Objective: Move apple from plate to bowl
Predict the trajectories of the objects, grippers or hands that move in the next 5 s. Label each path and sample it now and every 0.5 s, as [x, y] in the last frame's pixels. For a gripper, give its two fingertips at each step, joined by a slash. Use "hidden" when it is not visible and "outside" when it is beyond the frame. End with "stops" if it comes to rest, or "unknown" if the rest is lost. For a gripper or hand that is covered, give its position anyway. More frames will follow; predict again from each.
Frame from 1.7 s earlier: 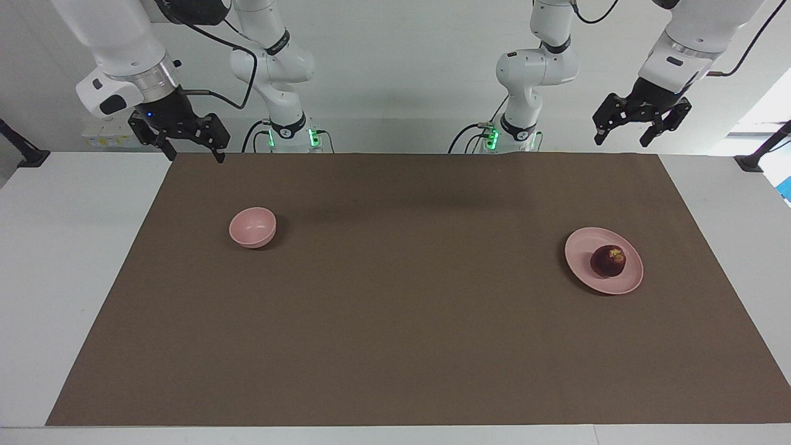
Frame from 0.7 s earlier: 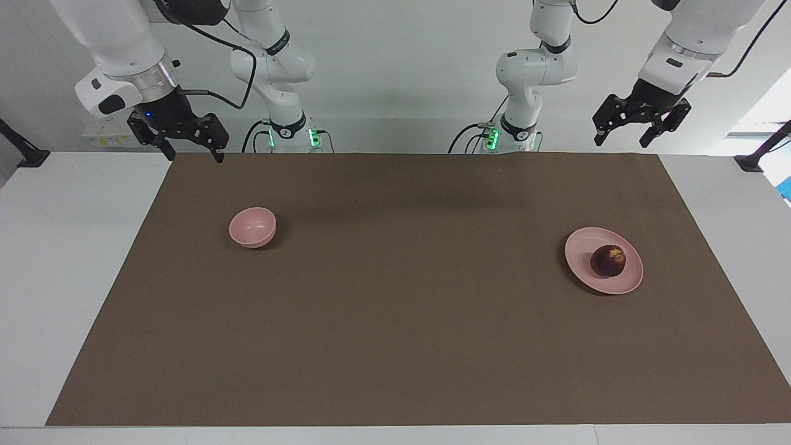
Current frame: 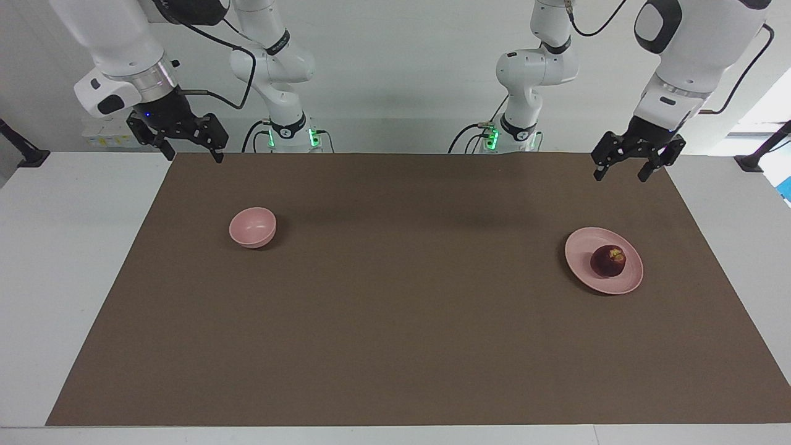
dark red apple: [608, 261] [608, 261] [608, 261] [608, 261] [609, 262] [612, 265] [610, 274] [553, 261] [504, 235] [474, 218] [437, 206]
robot's left gripper: [600, 179]/[641, 179] [616, 223]/[653, 220] [610, 265]/[642, 261] [599, 265]/[629, 261] [592, 263]/[622, 259] [600, 265]/[623, 262] [597, 276]/[615, 274] [545, 262]/[560, 263] [486, 226]/[499, 230] [441, 202]/[454, 210] [425, 201]/[439, 209]
robot's right gripper: [174, 157]/[219, 159] [179, 164]/[224, 166] [185, 169]/[229, 170] [195, 172]/[238, 173] [211, 187]/[252, 186] [232, 201]/[270, 202] [300, 213]/[328, 224] [358, 216]/[373, 237] [391, 208]/[399, 236] [409, 209]/[417, 238] [416, 203]/[426, 232]

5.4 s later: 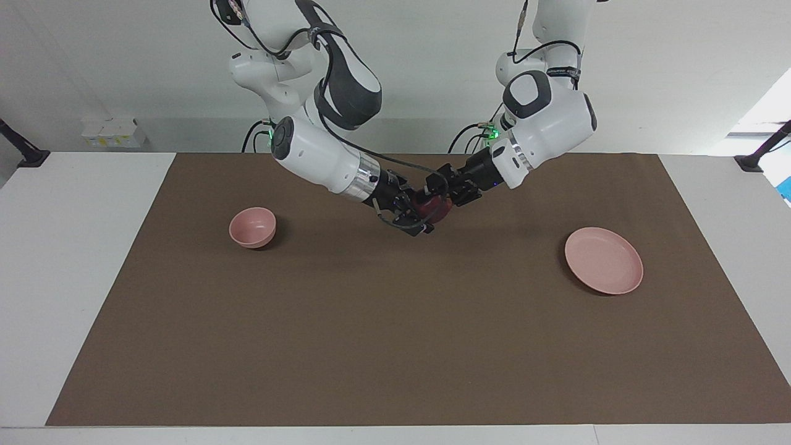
dark red apple: [431, 205] [431, 205] [428, 205] [394, 203] [340, 204] [279, 210] [250, 214] [248, 223] [249, 228] stops
robot's left gripper: [419, 200]/[434, 208] [420, 201]/[435, 209] [422, 187]/[443, 198] [462, 186]/[489, 194] [516, 199]/[552, 200] [568, 197]/[610, 198] [600, 155]/[647, 153] [602, 155]/[646, 153] [615, 144]/[658, 143] [598, 153]/[640, 153] [598, 151]/[641, 151]
robot's right gripper: [420, 200]/[430, 228] [423, 202]/[432, 225] [420, 202]/[428, 223] [383, 201]/[396, 218] [326, 206]/[345, 220] [248, 211]/[271, 221] [232, 221]/[255, 228] [237, 229]/[260, 236] [217, 216]/[251, 223] [191, 183]/[232, 188] [173, 144]/[216, 151]

